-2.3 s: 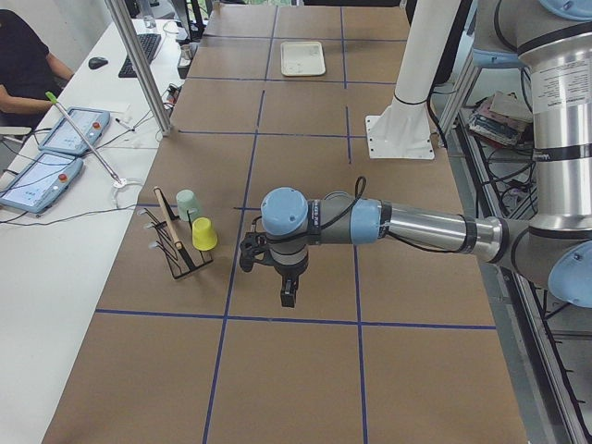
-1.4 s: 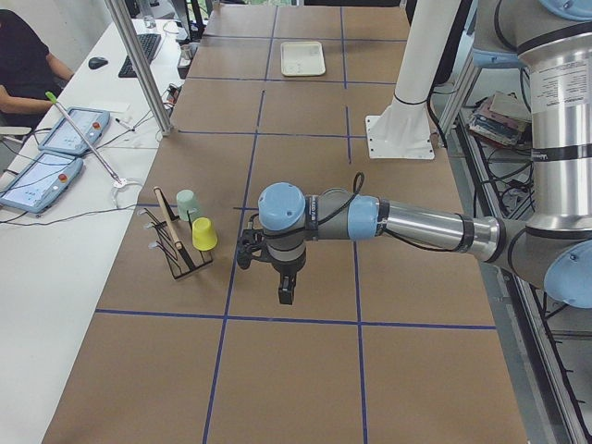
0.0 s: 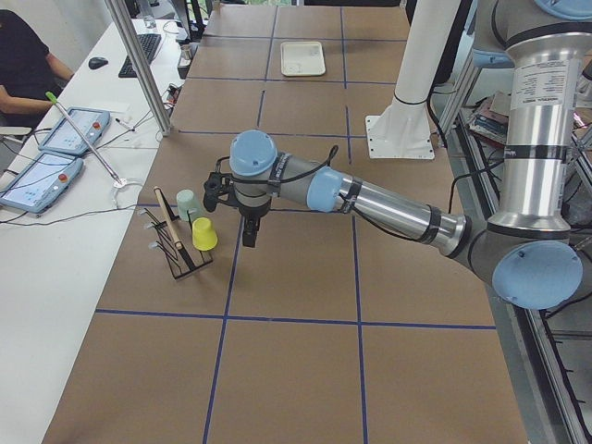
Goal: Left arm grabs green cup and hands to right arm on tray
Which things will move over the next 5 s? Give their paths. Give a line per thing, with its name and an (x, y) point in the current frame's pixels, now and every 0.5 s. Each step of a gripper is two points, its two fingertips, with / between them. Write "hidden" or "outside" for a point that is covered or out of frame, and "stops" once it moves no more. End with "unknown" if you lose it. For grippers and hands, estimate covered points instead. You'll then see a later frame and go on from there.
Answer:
pale green cup: (188, 205) (188, 205) (188, 205) (188, 205) (188, 205) (188, 205) (188, 205) (188, 205) (186, 203) (198, 181) (209, 159)
robot's left gripper: (252, 242)/(257, 211) (221, 197)/(225, 169) (201, 176)/(201, 153) (191, 189)/(189, 169) (183, 197)/(182, 179) (185, 202)/(184, 184) (188, 206)/(187, 188) (189, 209)/(189, 193) (187, 206)/(187, 193) (195, 194)/(194, 181) (206, 166)/(205, 153)

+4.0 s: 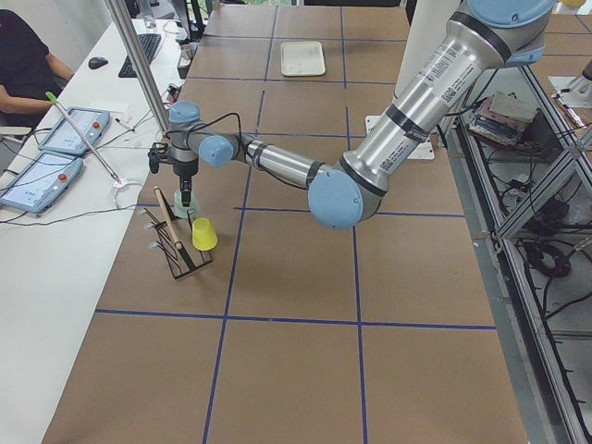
pale green cup: (186, 203) (198, 181) (209, 159) (224, 138) (255, 116) (273, 104) hidden hidden (295, 54) (303, 47) (311, 41)
robot's left gripper: (187, 206)/(187, 193) (195, 194)/(194, 181) (206, 166)/(205, 153) (227, 140)/(223, 125) (271, 115)/(265, 99) (287, 93)/(280, 76) (292, 74)/(285, 55) (293, 69)/(287, 51) (297, 65)/(291, 47) (307, 59)/(301, 43) (314, 55)/(308, 39)
robot's right gripper: outside outside outside (302, 7)/(301, 3) (293, 24)/(293, 21) (292, 28)/(295, 30) (296, 25)/(300, 32) (299, 23)/(304, 33) (299, 17)/(304, 33) (297, 10)/(303, 32) (304, 11)/(308, 34)

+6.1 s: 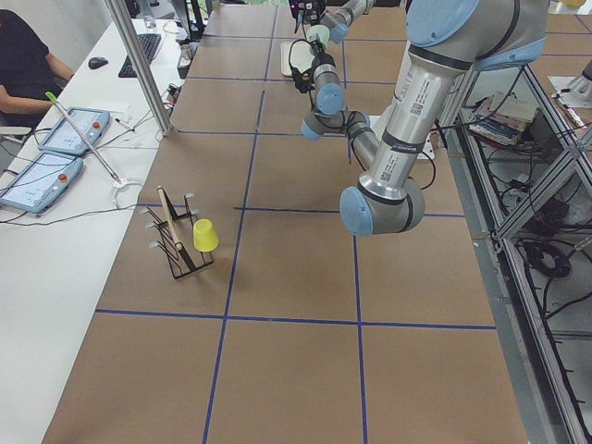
pale green cup: (317, 36) (318, 35) (319, 34) (320, 33) (320, 33) (310, 32) (297, 31) (283, 30) (291, 37) (301, 44) (302, 47)
robot's left gripper: (322, 51)/(315, 36) (322, 50)/(316, 35) (323, 51)/(315, 32) (321, 55)/(313, 33) (318, 55)/(309, 33) (308, 61)/(299, 39) (286, 82)/(278, 58) (273, 114)/(269, 91) (268, 140)/(270, 121) (262, 159)/(269, 142) (265, 165)/(272, 148)
robot's right gripper: (308, 13)/(313, 36) (311, 23)/(313, 31) (313, 25)/(314, 26) (314, 24)/(314, 25) (316, 23)/(316, 24) (305, 17)/(305, 18) (282, 21)/(282, 22) (277, 22)/(277, 22) (290, 31)/(290, 31) (302, 43)/(302, 43) (304, 47)/(304, 47)

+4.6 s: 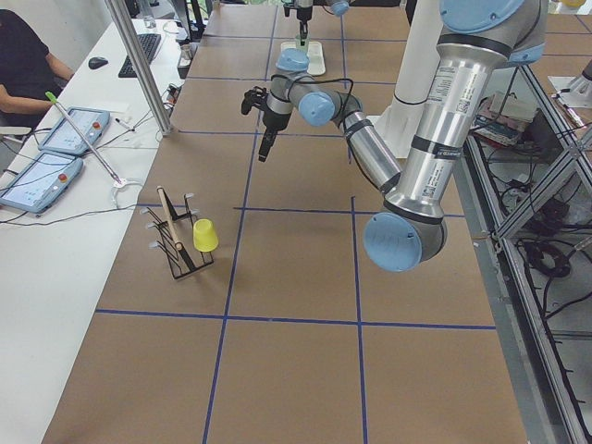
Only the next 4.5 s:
robot's left gripper: (262, 161)/(269, 144) (265, 165)/(273, 148) (265, 164)/(273, 147) (265, 165)/(273, 147) (261, 178)/(271, 161) (252, 210)/(267, 189) (248, 259)/(263, 231) (260, 272)/(272, 242) (267, 276)/(277, 246) (262, 272)/(274, 242)
robot's right gripper: (303, 44)/(303, 44) (304, 47)/(304, 47) (304, 49)/(304, 46) (302, 42)/(299, 34) (295, 19)/(293, 12) (297, 1)/outside outside outside stops

